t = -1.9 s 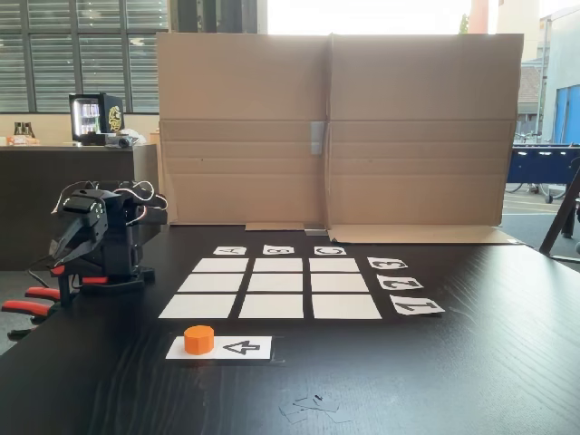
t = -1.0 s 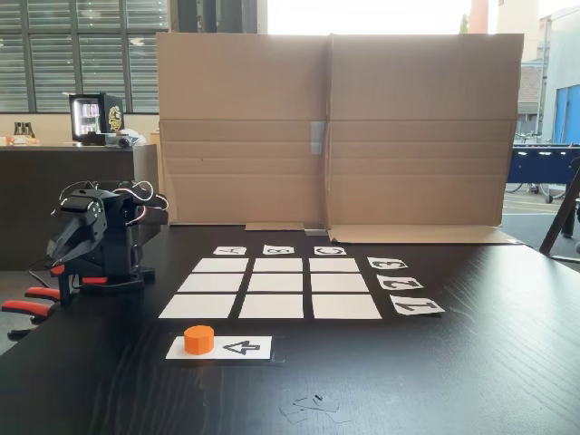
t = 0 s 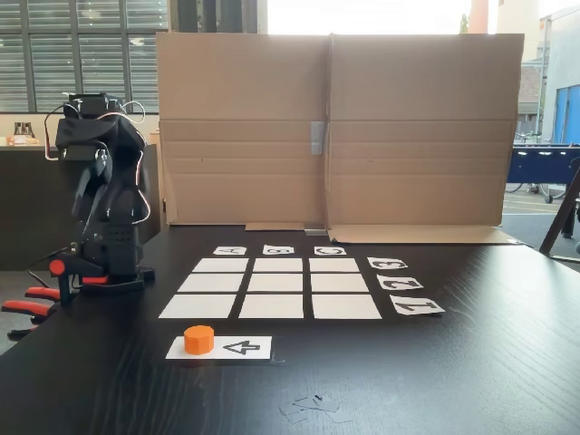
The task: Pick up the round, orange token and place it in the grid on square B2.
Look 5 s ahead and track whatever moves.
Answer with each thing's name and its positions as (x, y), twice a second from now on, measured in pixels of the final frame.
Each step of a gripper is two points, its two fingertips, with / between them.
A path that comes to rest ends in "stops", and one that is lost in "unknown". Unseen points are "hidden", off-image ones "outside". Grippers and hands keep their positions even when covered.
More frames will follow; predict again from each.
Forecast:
orange token: (198, 340) (198, 340) (198, 340) (198, 340) (198, 340) (198, 340) (198, 340) (198, 340) (196, 336) (198, 296) (236, 214)
black robot gripper: (82, 236)/(78, 217) (98, 237)/(82, 191) (97, 263)/(112, 226) (118, 303)/(169, 264) (153, 313)/(226, 272) (175, 323)/(258, 286) (182, 336)/(261, 305) (183, 337)/(233, 330) (181, 334)/(214, 340) (185, 298)/(217, 298) (225, 223)/(253, 213)

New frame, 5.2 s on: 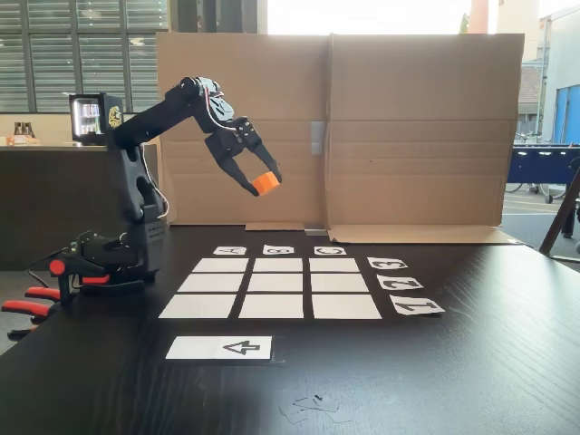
orange token: (266, 183) (273, 208) (272, 253) (277, 270) (277, 276) stops
black robot gripper: (256, 195)/(280, 181) (263, 216)/(285, 207) (262, 256)/(285, 252) (267, 275)/(290, 271) (265, 280)/(295, 270) (243, 280)/(298, 245) (157, 273)/(187, 248) (71, 265)/(77, 252) (49, 265)/(50, 255) (44, 268)/(45, 257) (39, 270)/(39, 259)

